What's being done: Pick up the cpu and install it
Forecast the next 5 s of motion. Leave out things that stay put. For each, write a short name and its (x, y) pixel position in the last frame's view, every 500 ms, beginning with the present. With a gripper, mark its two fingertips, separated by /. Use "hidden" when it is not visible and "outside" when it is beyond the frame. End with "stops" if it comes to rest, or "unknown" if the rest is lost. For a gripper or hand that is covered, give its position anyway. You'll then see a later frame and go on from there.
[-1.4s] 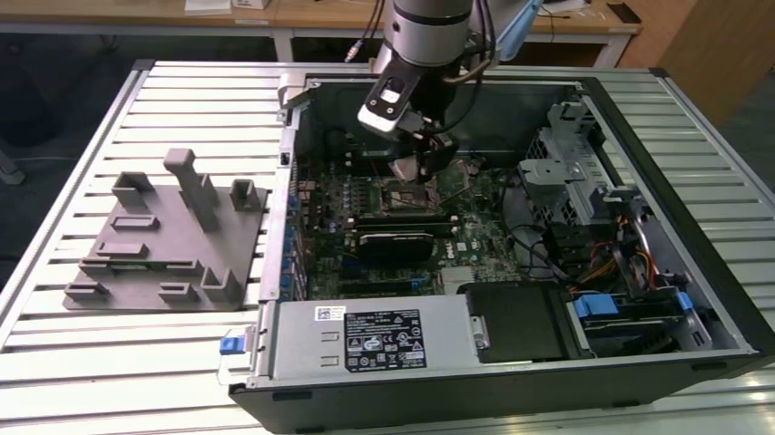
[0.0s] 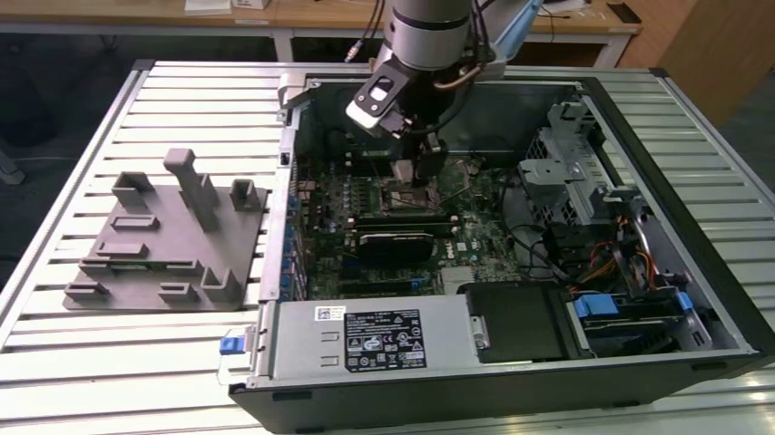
square silver CPU: (409, 169) (409, 172) (409, 175) (409, 178) (409, 181) (409, 183) (409, 185) (408, 187) stops
gripper: (417, 190)/(409, 168) (416, 193)/(409, 170) (415, 196)/(409, 173) (414, 199)/(409, 177) (412, 202)/(409, 179) (412, 204)/(409, 181) (411, 205)/(408, 183) stops

